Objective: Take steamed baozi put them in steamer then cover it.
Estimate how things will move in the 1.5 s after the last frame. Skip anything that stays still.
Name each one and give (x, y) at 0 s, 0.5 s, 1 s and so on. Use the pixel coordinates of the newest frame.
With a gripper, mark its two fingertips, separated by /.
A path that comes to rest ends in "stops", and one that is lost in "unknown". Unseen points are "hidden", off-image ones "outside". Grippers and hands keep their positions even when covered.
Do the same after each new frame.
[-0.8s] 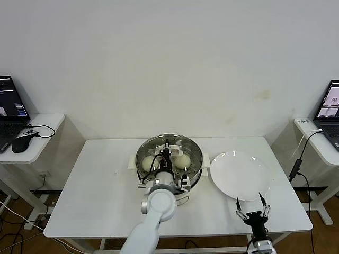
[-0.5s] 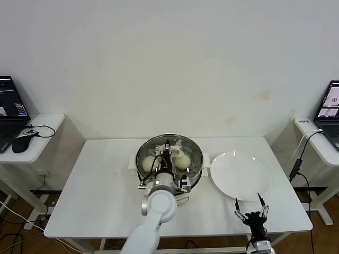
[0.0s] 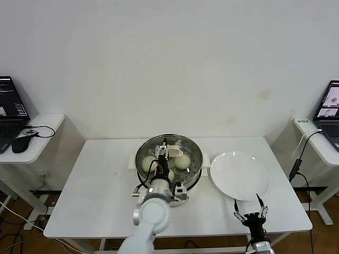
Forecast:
left gripper: (165, 139)/(162, 158) (136, 159)/(148, 176) (106, 182)/(129, 190) (90, 198)/(115, 200)
right gripper: (235, 198)/(256, 194) (234, 201)/(255, 196) (230, 207)/(251, 200) (225, 212)/(247, 204)

